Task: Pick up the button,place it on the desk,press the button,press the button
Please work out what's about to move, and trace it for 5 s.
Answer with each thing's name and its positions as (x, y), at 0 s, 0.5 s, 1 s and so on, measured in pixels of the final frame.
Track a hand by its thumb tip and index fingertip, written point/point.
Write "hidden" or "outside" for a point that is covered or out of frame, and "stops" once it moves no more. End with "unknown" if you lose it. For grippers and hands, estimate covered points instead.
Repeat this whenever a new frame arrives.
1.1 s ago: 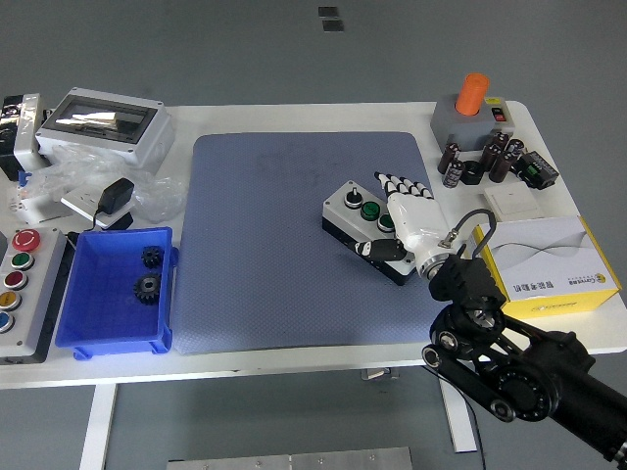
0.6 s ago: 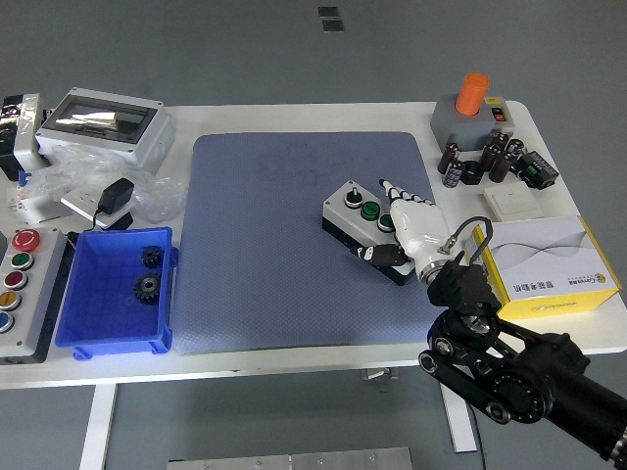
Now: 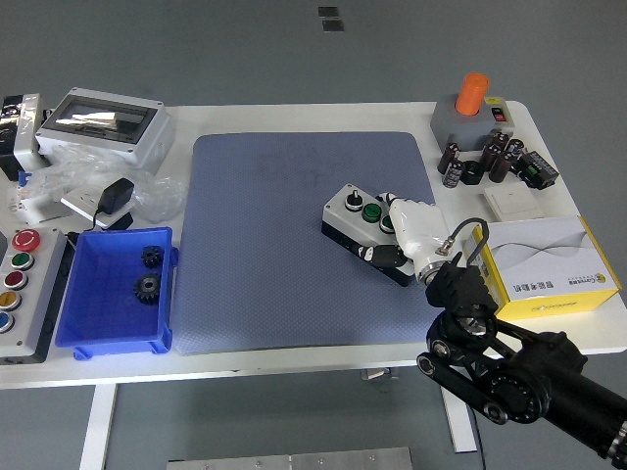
grey push-button control box: (374, 234) (368, 225) (331, 228) (299, 257) (305, 271) (304, 270) stops
white five-fingered robot hand: (353, 249)/(377, 197) (348, 241)/(371, 188) (314, 252)/(324, 191) (291, 288)/(281, 221) (298, 300)/(288, 237) (298, 299)/(284, 233) (298, 285)/(284, 211) (310, 258)/(301, 176) (347, 241)/(330, 174) (340, 247)/(323, 239) (337, 254)/(319, 246)

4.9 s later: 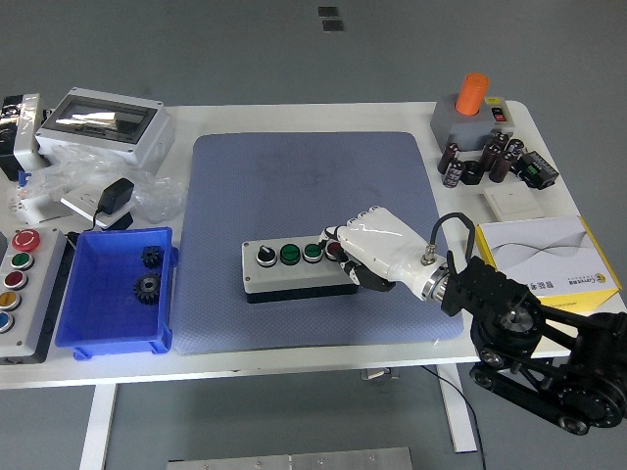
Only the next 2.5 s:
white five-fingered robot hand: (338, 254)/(319, 246) (335, 257)/(318, 247) (331, 258)/(312, 248) (356, 200)/(339, 185) (423, 191)/(426, 155) (452, 189)/(452, 157)

